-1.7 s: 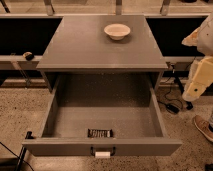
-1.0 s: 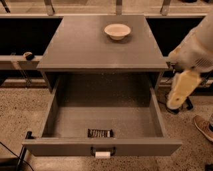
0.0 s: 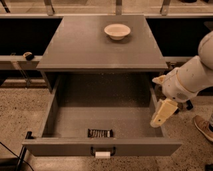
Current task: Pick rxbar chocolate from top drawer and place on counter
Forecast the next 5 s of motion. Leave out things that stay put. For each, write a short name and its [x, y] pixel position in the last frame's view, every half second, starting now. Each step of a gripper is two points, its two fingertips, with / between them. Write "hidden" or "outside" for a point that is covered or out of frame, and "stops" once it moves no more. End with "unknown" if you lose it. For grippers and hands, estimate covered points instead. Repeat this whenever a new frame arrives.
black rxbar chocolate bar: [100, 134] [100, 134] [100, 134] [100, 134] [100, 134] [100, 139] [100, 143] stops
grey drawer with black handle: [103, 115] [103, 115] [103, 115] [103, 115] [103, 116] [103, 119] [103, 122] stops
white gripper with yellow fingers: [153, 80]/[153, 125] [142, 85]/[142, 127] [131, 94]/[132, 126] [122, 105]/[122, 125] [115, 111]/[117, 131] [111, 113]/[117, 142] [107, 116]/[116, 147] [104, 120]/[113, 148] [104, 123]/[112, 149] [105, 126]/[111, 147] [106, 133]/[107, 141]

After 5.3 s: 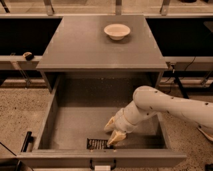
black rxbar chocolate bar: [100, 144] [100, 145] [100, 147] [100, 150] [100, 150] [100, 151] [100, 151] [95, 150] [89, 147] stops
grey drawer with black handle: [103, 123] [103, 123] [103, 124] [103, 126] stops
white gripper with yellow fingers: [104, 130]/[108, 145] [104, 122]/[111, 148] [103, 119]/[113, 153] [103, 118]/[114, 156] [103, 120]/[115, 157] [103, 122]/[115, 158] [103, 123]/[115, 158] [102, 129]/[110, 154] [104, 140]/[104, 143] [106, 138]/[107, 142] [109, 134]/[110, 137]

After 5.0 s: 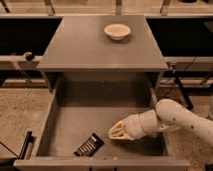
black rxbar chocolate bar: [89, 147] [89, 147] [89, 147] [89, 147] [89, 147] [89, 147] [89, 147] [88, 146] [90, 144] [96, 132] [105, 116]
white gripper with yellow fingers: [109, 134]/[110, 137] [100, 130]/[101, 133] [94, 131]/[95, 134] [89, 133]/[93, 139] [85, 132]/[98, 148] [82, 128]/[106, 152] [84, 135]/[100, 152] [87, 137]/[96, 149] [89, 136]/[97, 147] [97, 123]/[104, 137] [107, 108]/[111, 122]

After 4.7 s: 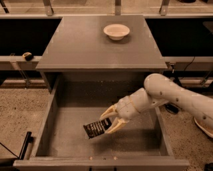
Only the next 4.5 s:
black rxbar chocolate bar: [98, 128] [108, 110] [113, 98] [115, 88] [117, 78] [129, 61] [136, 53] [138, 51] [139, 54] [140, 57]
white gripper with yellow fingers: [100, 119]/[106, 133] [110, 103]/[114, 116] [116, 92]/[117, 104] [118, 82]/[119, 95] [121, 73]/[120, 85] [134, 56]/[132, 67] [141, 49]/[138, 58] [144, 48]/[140, 55] [150, 41]/[141, 57] [155, 35]/[141, 59]

